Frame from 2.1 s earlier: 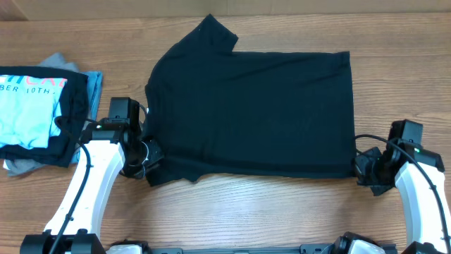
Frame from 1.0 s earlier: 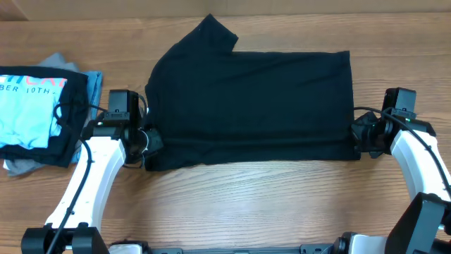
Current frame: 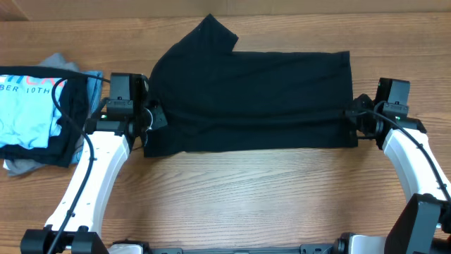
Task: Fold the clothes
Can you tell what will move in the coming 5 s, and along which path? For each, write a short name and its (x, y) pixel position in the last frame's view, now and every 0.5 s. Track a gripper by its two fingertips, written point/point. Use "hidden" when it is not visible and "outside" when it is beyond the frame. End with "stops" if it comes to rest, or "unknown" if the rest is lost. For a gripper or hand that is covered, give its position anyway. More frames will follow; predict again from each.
robot's left gripper: (156, 114)/(156, 114) (160, 118)/(160, 118) (159, 111)/(165, 109) (139, 95)/(172, 85) (166, 123)/(166, 123) (191, 132)/(191, 132) (194, 130)/(194, 130) (197, 124)/(197, 124) (193, 99)/(193, 99) (186, 107)/(195, 108) (192, 120)/(200, 124)
robot's right gripper: (355, 113)/(355, 113) (355, 110)/(355, 110) (354, 105)/(356, 107) (346, 89)/(369, 108) (352, 122)/(352, 122) (348, 123)/(348, 123) (346, 125)/(346, 125) stops

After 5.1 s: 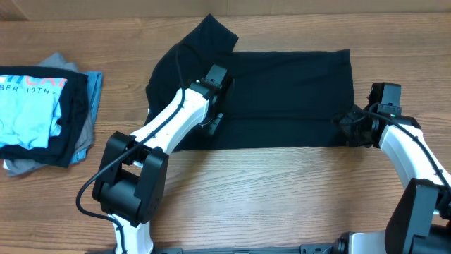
robot's left gripper: (189, 119)/(201, 125) (191, 114)/(203, 120) (192, 121)/(199, 124) (192, 113)/(192, 113) (197, 86)/(197, 86) (179, 78)/(205, 91) (182, 96)/(183, 96) (184, 98)/(185, 98) (183, 94)/(184, 94) (165, 80)/(165, 80) (149, 61)/(183, 52)
robot's right gripper: (346, 126)/(347, 126) (346, 126)/(347, 126) (346, 126)/(347, 127) (346, 126)/(347, 127) (346, 126)/(347, 127) (342, 122)/(351, 130) (339, 120)/(354, 133) (338, 120)/(354, 133) (338, 120)/(355, 133) (336, 118)/(357, 135) (330, 117)/(356, 134)

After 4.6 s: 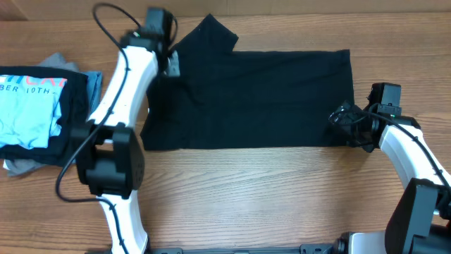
robot's left gripper: (157, 71)/(160, 71) (151, 57)/(185, 48) (152, 54)/(186, 46) (152, 54)/(186, 46) (154, 49)/(187, 39) (166, 19)/(197, 11) (172, 31)/(200, 27) (176, 55)/(182, 54) (168, 84)/(168, 84) (176, 113)/(176, 113) (176, 120)/(176, 120)
robot's right gripper: (334, 117)/(359, 136) (333, 105)/(359, 120) (356, 43)/(383, 50) (334, 61)/(362, 64) (336, 63)/(364, 68) (338, 55)/(366, 59) (338, 47)/(365, 51) (340, 62)/(340, 63) (327, 102)/(327, 102) (328, 120)/(328, 120) (327, 131)/(327, 131)

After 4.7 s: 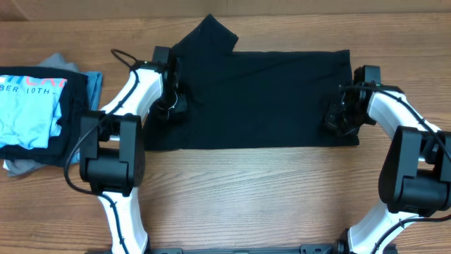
black T-shirt: (245, 95) (242, 106) (239, 116) (238, 119) (238, 119) (239, 120) (242, 124) (244, 128) stops
robot's left gripper: (177, 116)/(177, 116) (174, 129)/(174, 129) (165, 154)/(165, 154) (155, 156)/(155, 156) (157, 142)/(157, 142) (165, 136)/(165, 136) (166, 136)/(166, 136) (169, 117)/(171, 116) (169, 57)/(199, 55) (181, 50)/(206, 50) (183, 39)/(207, 41)
robot's right gripper: (327, 125)/(327, 125) (328, 139)/(328, 139) (337, 156)/(337, 156) (349, 133)/(349, 133) (343, 126)/(343, 126) (342, 135)/(342, 135) (345, 152)/(345, 152) (350, 151)/(350, 151) (357, 99)/(362, 102) (347, 87)/(360, 94) (354, 88)/(368, 95)

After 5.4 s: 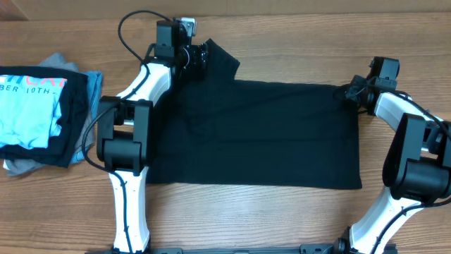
robot's left gripper: (185, 48)/(208, 50) (187, 53)/(208, 56) (191, 54)/(200, 56) (194, 54)/(197, 55) (194, 48)/(197, 48) (195, 49)/(195, 49) (189, 39)/(205, 42) (196, 50)/(208, 53) (201, 51)/(201, 51) (197, 45)/(197, 45) (192, 50)/(192, 50)
robot's right gripper: (355, 88)/(369, 95) (353, 88)/(367, 94) (354, 88)/(365, 93) (355, 86)/(364, 90) (346, 88)/(362, 92) (352, 88)/(353, 88) (353, 88)/(353, 88) (352, 88)/(353, 88) (353, 88)/(353, 88) (348, 85)/(348, 85) (350, 83)/(350, 83)

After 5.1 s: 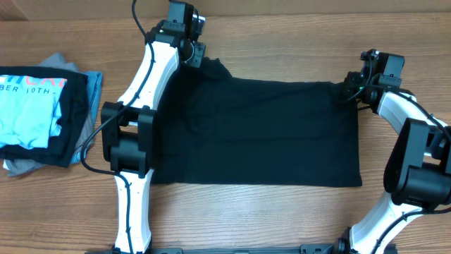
black T-shirt: (245, 129) (247, 131) (248, 133) (249, 137) (249, 141) (248, 146) (246, 150) (244, 151) stops
robot's left gripper: (191, 54)/(191, 54) (186, 57)/(186, 57) (176, 75)/(176, 75) (169, 90)/(170, 90) (165, 92)/(165, 92) (167, 103)/(167, 103) (165, 118)/(165, 118) (163, 132)/(163, 132) (166, 144)/(166, 144) (154, 156)/(154, 156) (154, 157)/(154, 157)
robot's right gripper: (350, 82)/(351, 82) (348, 84)/(348, 84) (354, 87)/(354, 87) (355, 92)/(355, 92) (354, 100)/(354, 100) (352, 109)/(352, 110) (351, 127)/(351, 127) (352, 139)/(352, 139) (354, 149)/(354, 149) (358, 154)/(359, 154) (358, 155)/(358, 155)

